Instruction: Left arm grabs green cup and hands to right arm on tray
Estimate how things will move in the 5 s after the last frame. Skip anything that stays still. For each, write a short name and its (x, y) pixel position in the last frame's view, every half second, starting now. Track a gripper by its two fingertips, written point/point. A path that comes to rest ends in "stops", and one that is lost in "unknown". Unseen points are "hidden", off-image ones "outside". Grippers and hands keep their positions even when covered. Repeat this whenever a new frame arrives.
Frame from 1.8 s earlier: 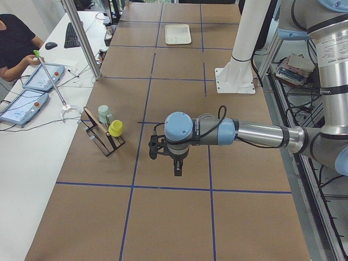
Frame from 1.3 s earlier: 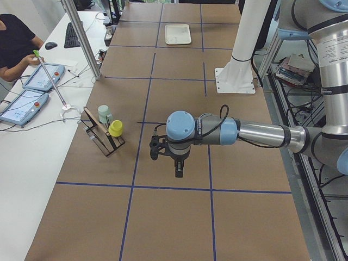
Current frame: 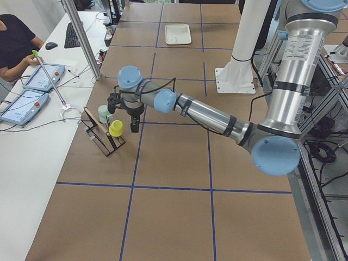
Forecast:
pale green cup: (105, 114) (105, 114) (105, 114) (105, 113) (104, 111) (103, 109) (114, 98) (132, 82) (150, 66) hidden (182, 33)
robot's left gripper: (137, 131)/(139, 115) (115, 112)/(119, 99) (102, 109)/(107, 99) (100, 114)/(105, 104) (103, 117)/(107, 107) (100, 114)/(104, 107) (108, 100)/(111, 92) (135, 81)/(135, 73) (154, 69)/(152, 59) (167, 57)/(163, 47) (179, 44)/(175, 34)
robot's right gripper: (186, 4)/(183, 0) (185, 6)/(181, 3) (185, 7)/(181, 4) (185, 7)/(181, 4) (185, 7)/(181, 4) (185, 7)/(181, 4) (184, 9)/(180, 6) (178, 17)/(175, 14) (175, 27)/(173, 25) (180, 27)/(180, 30) (186, 23)/(185, 31)

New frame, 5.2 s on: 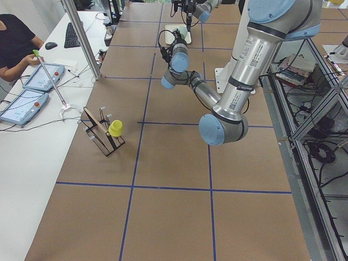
pale green cup: (182, 33) (186, 31) (189, 30) (189, 28) (188, 25) (189, 25) (189, 26) (190, 27) (186, 29) (176, 31) (169, 28)
robot's left gripper: (182, 41)/(178, 31) (188, 41)/(183, 32) (192, 39)/(187, 30) (192, 36)/(187, 28) (191, 33)/(186, 25) (191, 32)/(186, 24) (192, 33)/(186, 22) (190, 41)/(183, 29) (176, 54)/(170, 42) (163, 72)/(158, 59) (157, 95)/(153, 82)
robot's right gripper: (189, 21)/(188, 31) (190, 15)/(189, 28) (190, 11)/(189, 25) (191, 10)/(190, 25) (191, 12)/(191, 25) (191, 18)/(191, 23) (192, 20)/(192, 21) (191, 21)/(191, 21) (188, 26)/(188, 27) (177, 32)/(177, 32) (167, 27)/(167, 27)

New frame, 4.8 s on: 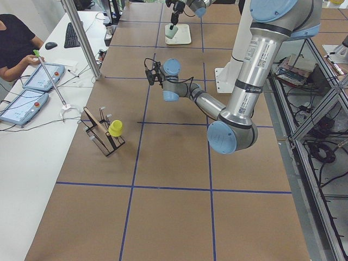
pale green cup: (171, 32) (167, 24) (172, 24) (175, 26) (177, 29) stops
robot's left gripper: (160, 83)/(155, 70) (155, 105)/(152, 92) (155, 112)/(155, 101) (157, 111)/(156, 100) (158, 112)/(157, 100) (158, 112)/(157, 100) (158, 112)/(157, 100) (158, 112)/(158, 101) (157, 124)/(160, 112) (160, 154)/(165, 138) (167, 172)/(171, 153)
robot's right gripper: (171, 30)/(171, 30) (167, 24)/(167, 24) (174, 24)/(174, 24) (176, 30)/(176, 30) (178, 32)/(178, 32) (179, 32)/(179, 32) (179, 32)/(179, 31) (178, 28)/(176, 23) (178, 11)/(176, 6) (180, 1)/outside (181, 2)/outside

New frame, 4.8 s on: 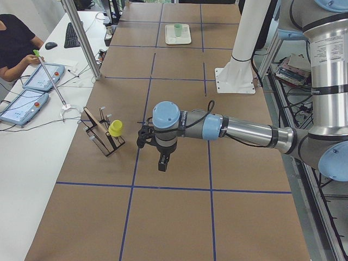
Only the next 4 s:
robot's left gripper: (164, 167)/(169, 149) (170, 174)/(173, 155) (172, 176)/(174, 157) (171, 175)/(173, 155) (170, 174)/(173, 155) (170, 176)/(172, 156) (172, 177)/(173, 157) (172, 180)/(172, 161) (172, 187)/(174, 168)

